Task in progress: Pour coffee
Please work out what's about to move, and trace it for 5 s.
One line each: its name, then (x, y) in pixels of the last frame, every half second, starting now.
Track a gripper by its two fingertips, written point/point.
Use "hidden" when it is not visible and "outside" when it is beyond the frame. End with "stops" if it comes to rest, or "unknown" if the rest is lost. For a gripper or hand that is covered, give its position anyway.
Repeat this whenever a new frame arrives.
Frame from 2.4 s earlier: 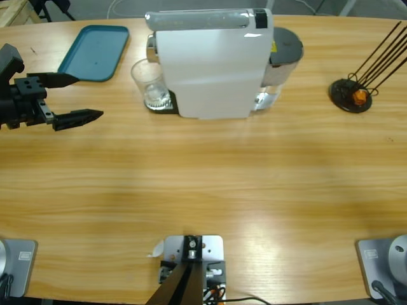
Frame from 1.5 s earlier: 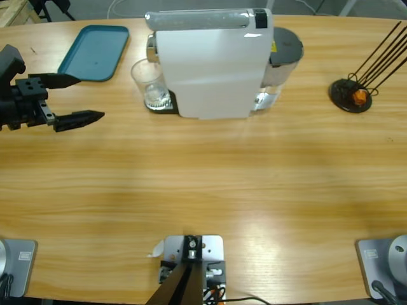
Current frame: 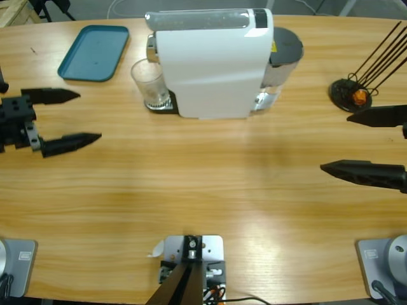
robot's left gripper: (64, 97)/(83, 139) (43, 98)/(64, 138) (35, 98)/(57, 137) (39, 96)/(61, 133) (39, 95)/(61, 132) (40, 95)/(63, 131) (42, 95)/(65, 131) (38, 93)/(63, 128) (43, 87)/(69, 119) (80, 62)/(95, 96) (109, 52)/(121, 82)
robot's right gripper: (342, 167)/(367, 119) (343, 160)/(368, 114) (344, 137)/(377, 99) (343, 137)/(375, 99) (343, 138)/(375, 100) (342, 141)/(374, 103) (341, 141)/(373, 103) (341, 141)/(372, 103) (338, 142)/(370, 104) (330, 144)/(362, 108) (322, 147)/(353, 112)

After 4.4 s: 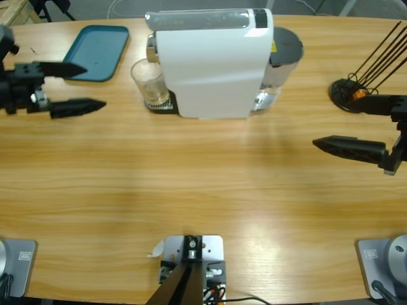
clear glass cup: (151, 83) (151, 83) (151, 83) (151, 83) (150, 83) (150, 81) (149, 80) (140, 81) (119, 69) (92, 46) (82, 39)
robot's left gripper: (72, 72)/(88, 107) (107, 50)/(120, 81) (122, 55)/(133, 85) (130, 53)/(140, 83) (136, 55)/(144, 84) (134, 55)/(143, 81) (138, 67)/(139, 70) (138, 70)/(138, 70) (75, 37)/(75, 37) (63, 22)/(63, 22) (72, 26)/(72, 26)
robot's right gripper: (333, 143)/(365, 106) (322, 147)/(354, 112) (321, 148)/(352, 112) (320, 148)/(351, 113) (318, 149)/(349, 114) (316, 147)/(347, 112) stops

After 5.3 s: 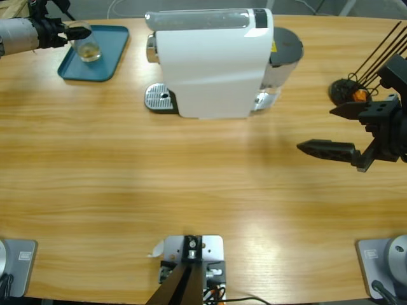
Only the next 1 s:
robot's left gripper: (72, 30)/(75, 31) (62, 33)/(89, 42) outside/(29, 27)

